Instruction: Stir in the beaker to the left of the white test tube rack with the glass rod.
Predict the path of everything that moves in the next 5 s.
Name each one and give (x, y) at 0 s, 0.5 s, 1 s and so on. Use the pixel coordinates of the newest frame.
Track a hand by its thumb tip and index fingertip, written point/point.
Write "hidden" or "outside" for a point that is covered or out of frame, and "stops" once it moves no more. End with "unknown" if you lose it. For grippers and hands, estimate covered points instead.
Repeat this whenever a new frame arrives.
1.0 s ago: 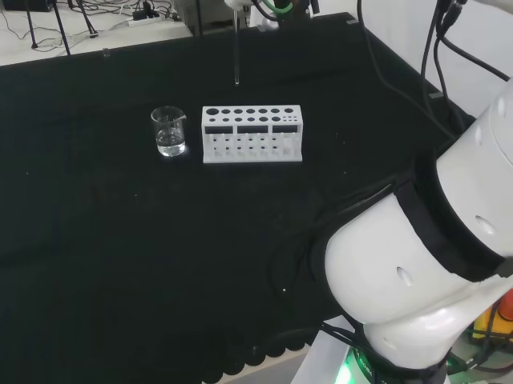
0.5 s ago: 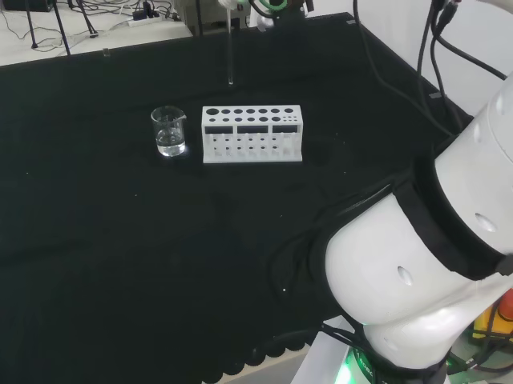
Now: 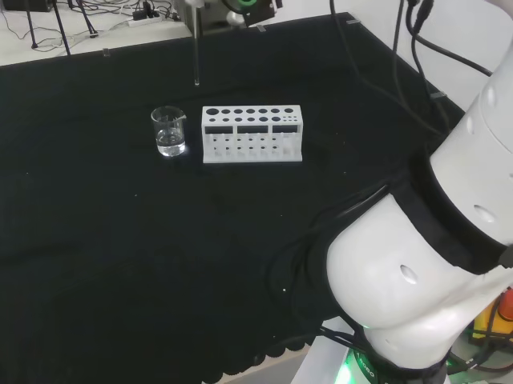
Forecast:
glass rod: (196, 41) (165, 51) (150, 63) (152, 66) (161, 69) (163, 81) (164, 87) (164, 94) (161, 98) stops
five-fingered robot hand: (195, 2)/(188, 0) (162, 12)/(157, 6) (147, 23)/(142, 17) (149, 27)/(145, 21) (158, 30)/(153, 24) (160, 43)/(154, 38) (161, 51)/(156, 46) (162, 58)/(157, 54) (158, 63)/(154, 58) stops

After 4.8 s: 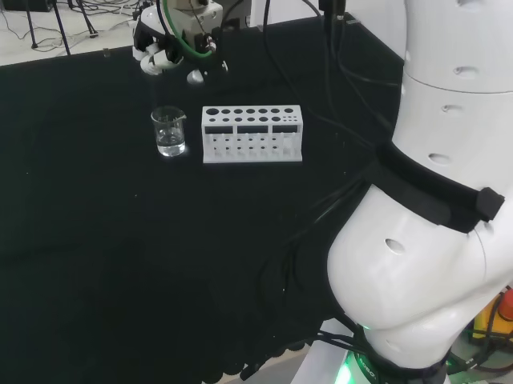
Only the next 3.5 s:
glass rod: (154, 102) (168, 101) (169, 110) (155, 106) (160, 106) (164, 107) (165, 101) (163, 95)
five-fingered robot hand: (151, 67)/(145, 62) (166, 65)/(161, 59) (168, 75)/(163, 70) (152, 71)/(147, 66) (157, 72)/(152, 66) (162, 73)/(157, 67) (162, 66)/(157, 61) (161, 60)/(155, 55)

